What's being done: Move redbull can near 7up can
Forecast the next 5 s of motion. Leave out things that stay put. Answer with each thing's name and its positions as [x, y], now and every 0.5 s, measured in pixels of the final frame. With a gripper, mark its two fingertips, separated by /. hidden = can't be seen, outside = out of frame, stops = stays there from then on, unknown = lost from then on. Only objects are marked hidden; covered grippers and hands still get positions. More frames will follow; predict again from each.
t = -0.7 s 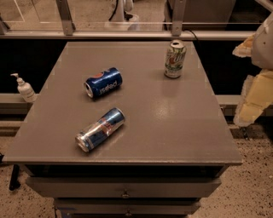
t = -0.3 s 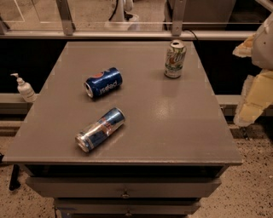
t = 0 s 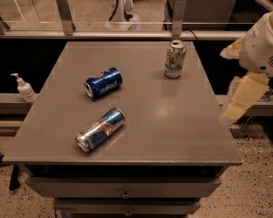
blue and silver Red Bull can: [100, 130] [100, 130] [100, 130] [100, 130] [100, 130] [100, 130] [100, 130] [99, 131] [100, 129] [104, 126] [111, 126]
robot gripper: [221, 54]/[224, 122] [184, 59]/[182, 118] [158, 66]/[157, 124] [138, 75]/[140, 135] [118, 84]/[124, 146] [107, 89]/[115, 152] [100, 98]/[108, 150] [95, 109]/[102, 145] [96, 114]/[101, 140] [100, 115]/[104, 136] [107, 115]/[111, 137]

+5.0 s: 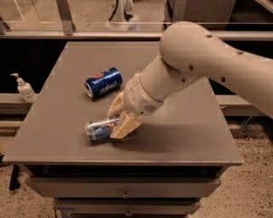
blue and silver Red Bull can: [111, 126] [122, 121] [133, 116] [145, 109] [160, 97] [174, 85] [179, 80] [179, 79] [180, 77] [181, 78] [183, 81]
robot gripper: [107, 115]/[111, 137] [119, 110]/[122, 131] [130, 105]/[133, 126] [143, 98]/[145, 118] [158, 86]/[160, 106] [173, 75]/[175, 94] [177, 69]/[180, 88] [176, 68]/[179, 87] [176, 66]/[180, 85] [178, 61]/[184, 89] [183, 50]/[193, 104]

